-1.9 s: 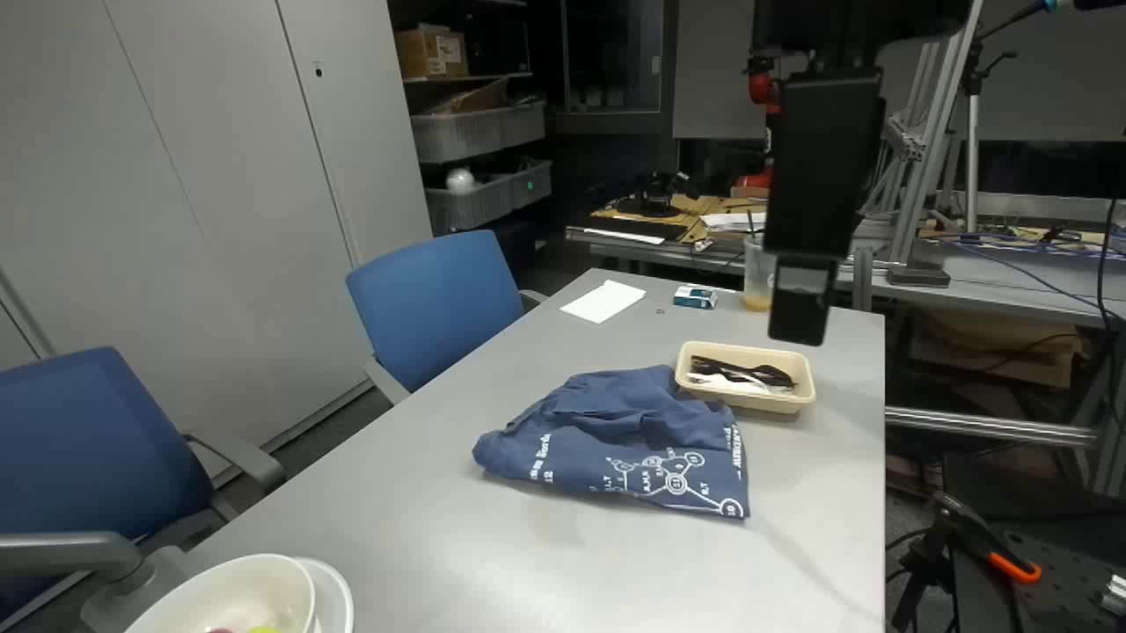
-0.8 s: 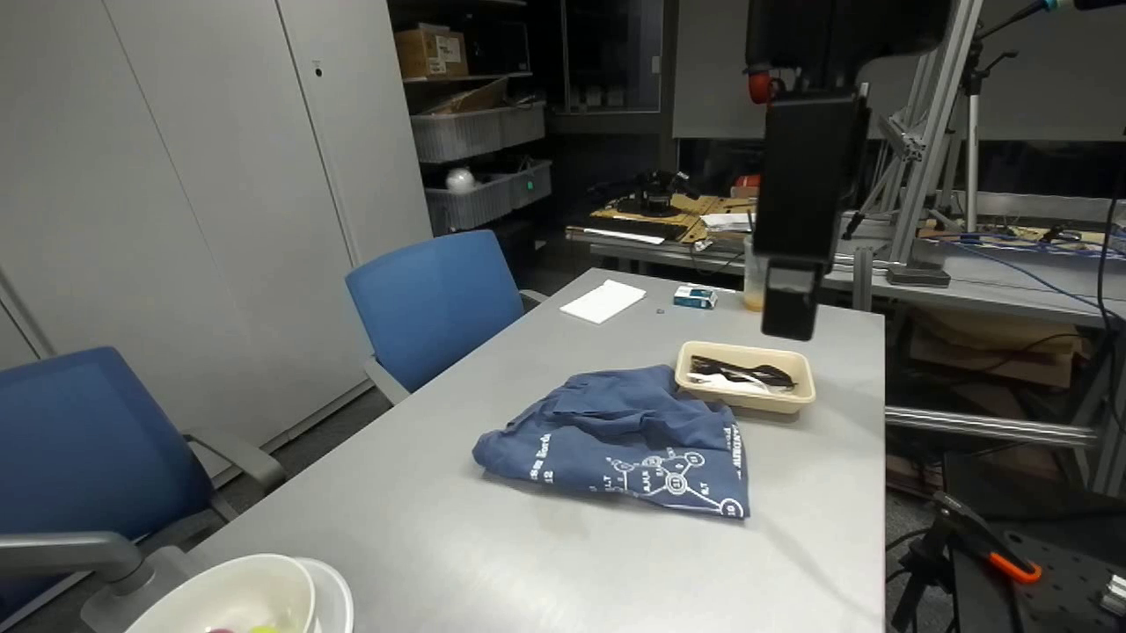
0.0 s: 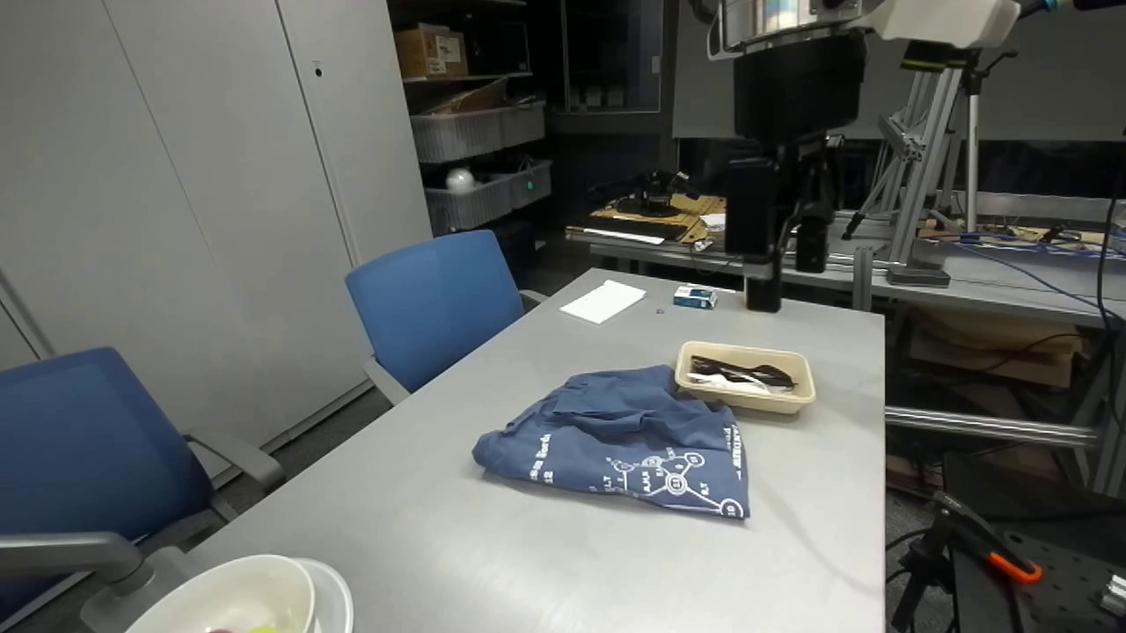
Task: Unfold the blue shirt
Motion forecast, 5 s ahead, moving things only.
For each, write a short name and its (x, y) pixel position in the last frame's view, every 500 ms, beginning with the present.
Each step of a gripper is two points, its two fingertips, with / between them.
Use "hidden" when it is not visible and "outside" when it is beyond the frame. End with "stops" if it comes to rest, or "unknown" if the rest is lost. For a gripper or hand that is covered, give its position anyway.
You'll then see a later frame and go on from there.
gripper: (809, 268)/(765, 304) (801, 271)/(769, 311) (750, 294)/(727, 328) (741, 303)/(720, 341) (687, 348)/(674, 393) (678, 363)/(666, 408) (682, 389)/(678, 436) (671, 397)/(670, 441) (656, 398)/(656, 432) (641, 421)/(641, 434) (632, 420)/(632, 422)

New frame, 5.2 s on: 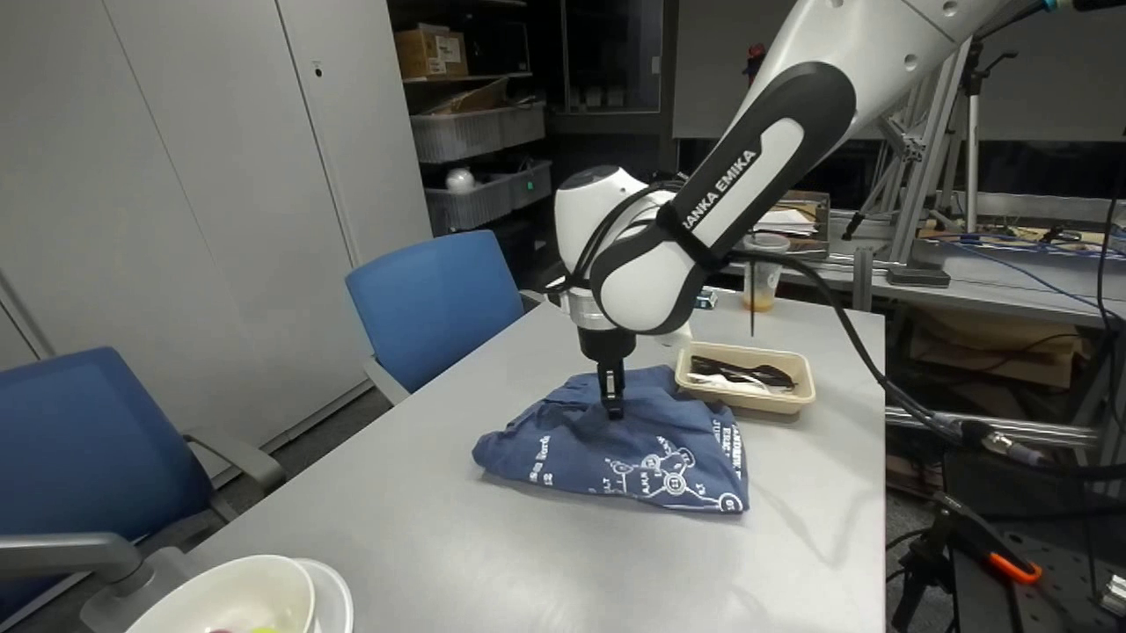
blue printed T-shirt: (621, 440) (607, 443) (588, 466) (583, 477) (578, 488) (574, 498) (574, 498) (574, 498) (574, 498) (574, 499) (567, 517)
gripper: (618, 413)/(618, 415) (555, 420)/(556, 422) (510, 494)/(512, 497) (527, 584)/(529, 586) (551, 557)/(590, 584) (558, 491)/(612, 520) (544, 492)/(588, 526) (554, 509)/(592, 544) (575, 527)/(588, 540) (566, 524)/(567, 525) (514, 569)/(517, 571)

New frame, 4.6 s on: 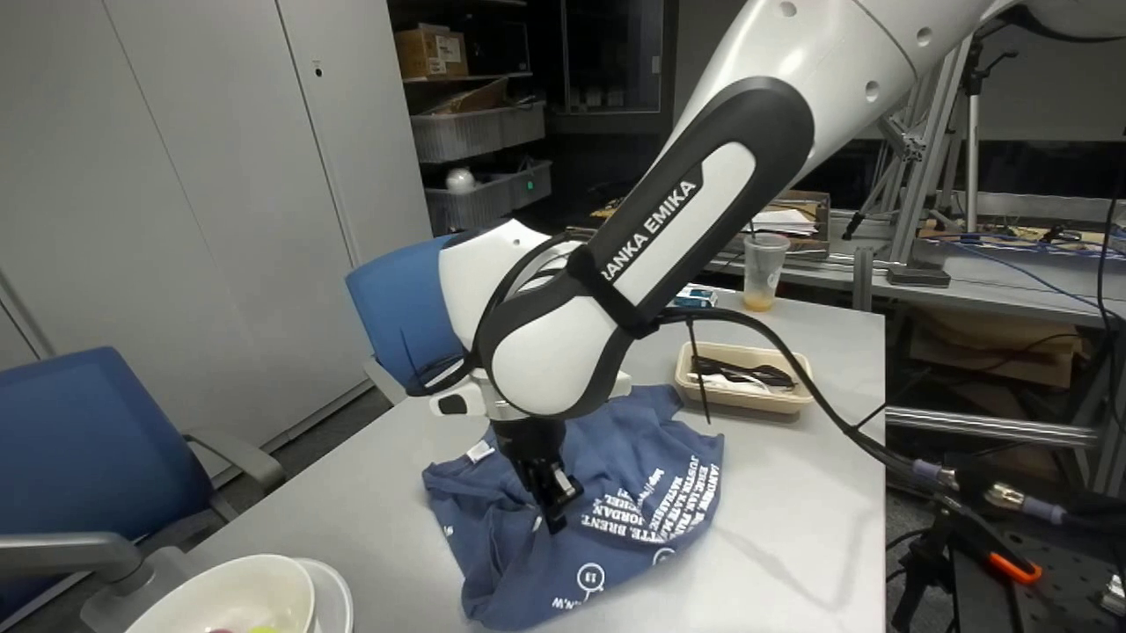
blue printed T-shirt: (574, 499) (566, 521) (560, 543) stops
gripper: (558, 523)/(559, 524) (506, 599)/(508, 600) outside outside (554, 607)/(640, 614) (496, 529)/(551, 567) (493, 516)/(541, 555) (467, 480)/(514, 514) (443, 493)/(490, 526) (451, 523)/(495, 552) (468, 548)/(494, 565)

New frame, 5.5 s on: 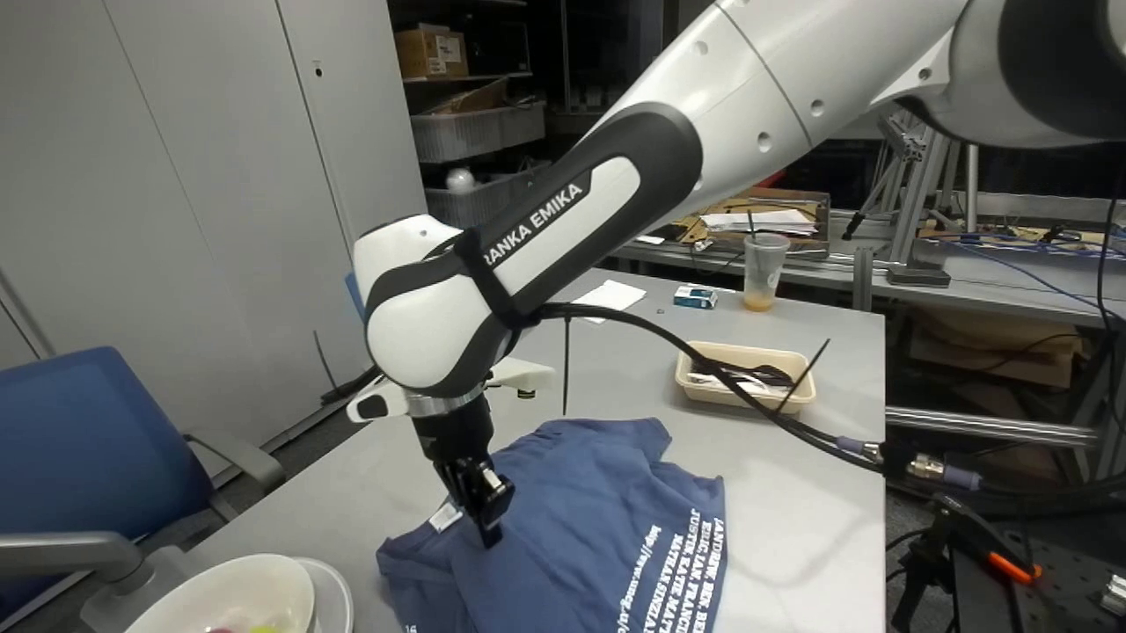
blue printed T-shirt: (560, 552) (563, 552) (589, 552) (626, 564) stops
gripper: (493, 537)/(495, 538) (569, 510)/(571, 511) outside outside outside outside outside (797, 622)/outside (687, 574)/outside (650, 511)/(663, 594) (646, 537)/(642, 614)

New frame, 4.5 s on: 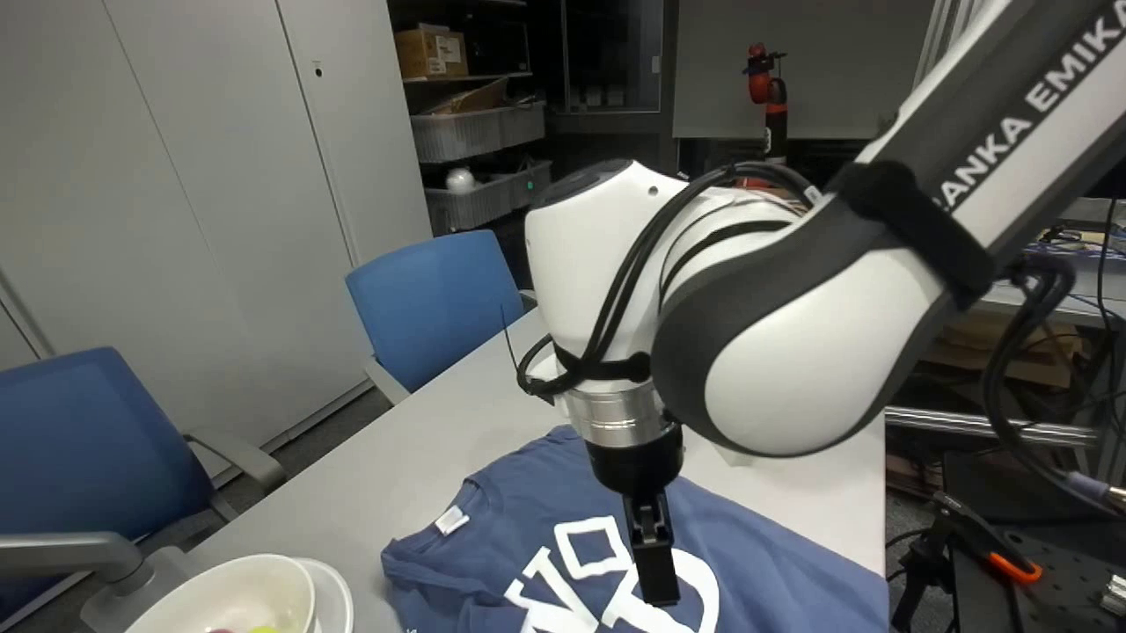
blue printed T-shirt: (630, 570) (632, 568) (634, 566) (636, 560) (640, 545) (644, 531) (635, 521) stops
gripper: (650, 512)/(664, 596) (649, 536)/(645, 613) (627, 520)/(611, 584) (631, 506)/(609, 564) (619, 461)/(598, 508) (591, 451)/(570, 494) (567, 440)/(547, 482) (566, 438)/(546, 480) (567, 422)/(546, 468) (587, 396)/(572, 453) (643, 370)/(641, 439)

